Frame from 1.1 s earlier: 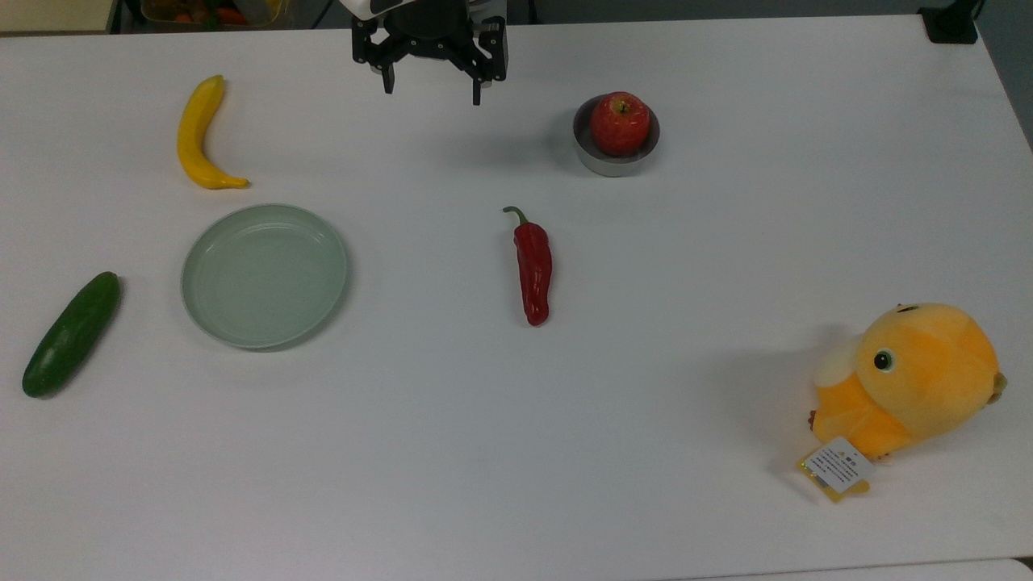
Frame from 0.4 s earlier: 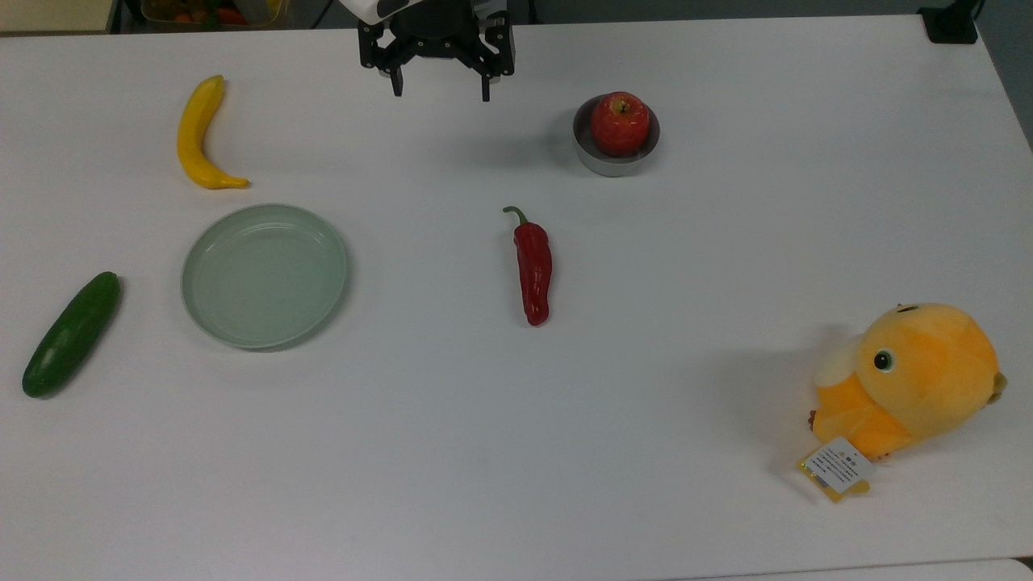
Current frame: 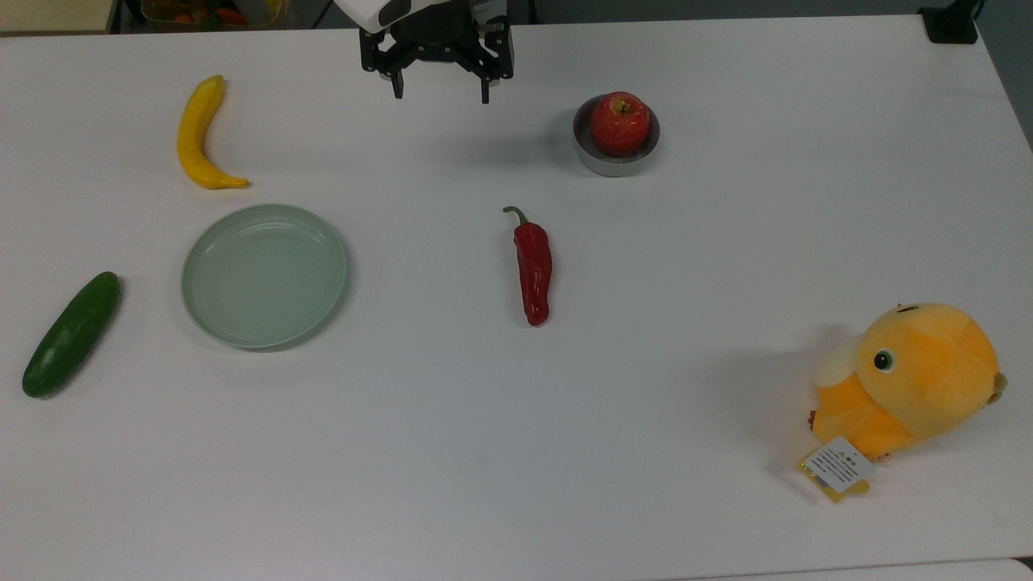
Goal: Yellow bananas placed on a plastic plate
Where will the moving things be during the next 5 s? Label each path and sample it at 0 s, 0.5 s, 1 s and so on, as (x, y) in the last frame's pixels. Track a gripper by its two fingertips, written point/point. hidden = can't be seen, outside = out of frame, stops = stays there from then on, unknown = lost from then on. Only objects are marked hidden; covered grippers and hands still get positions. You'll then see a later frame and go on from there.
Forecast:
yellow banana: (197, 139) (197, 139) (197, 139) (197, 139) (197, 139) (197, 139) (196, 138) (192, 137) (168, 118) (175, 157) (220, 219)
gripper: (403, 93)/(482, 97) (324, 99)/(399, 111) (216, 82)/(286, 101) (155, 79)/(224, 95) (160, 108)/(227, 123) (163, 121)/(226, 135) (171, 132)/(216, 142) (180, 136)/(199, 139) (154, 113)/(174, 116) (166, 151)/(186, 154) (215, 222)/(235, 225)

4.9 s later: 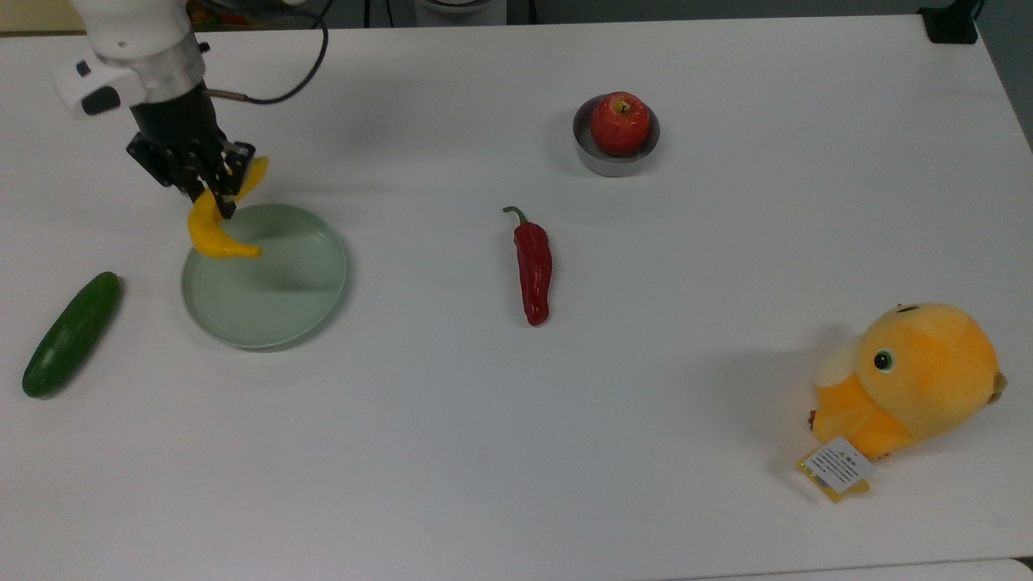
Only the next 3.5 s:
yellow banana: (216, 211) (235, 248) (245, 271) stops
gripper: (207, 210)/(227, 212) (233, 258)/(253, 261) (228, 266)/(257, 270) (205, 258)/(275, 267) (183, 166)/(260, 169) (210, 97)/(289, 107) (281, 50)/(365, 55) (356, 80)/(439, 82)

